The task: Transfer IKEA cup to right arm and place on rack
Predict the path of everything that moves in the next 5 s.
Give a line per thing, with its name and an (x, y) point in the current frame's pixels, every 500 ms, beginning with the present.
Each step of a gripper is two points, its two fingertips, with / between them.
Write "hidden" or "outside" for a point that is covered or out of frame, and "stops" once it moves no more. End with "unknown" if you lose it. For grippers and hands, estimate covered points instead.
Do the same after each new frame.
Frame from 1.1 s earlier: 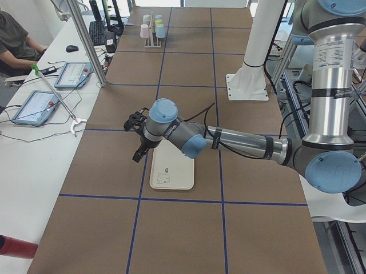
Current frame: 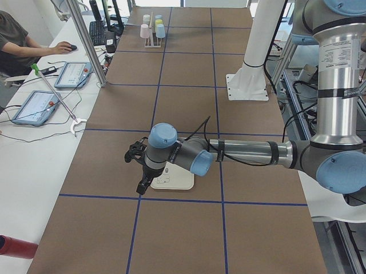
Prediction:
robot's left gripper: (143, 191)/(154, 175) (139, 191)/(152, 175) (136, 189)/(148, 173) (136, 190)/(148, 174) (138, 194)/(149, 177) (138, 201)/(149, 183) (143, 203)/(154, 185) (146, 199)/(156, 180) stops
robot's right gripper: (182, 2)/outside (177, 3)/outside (176, 6)/(176, 1) (180, 7)/(180, 3) stops

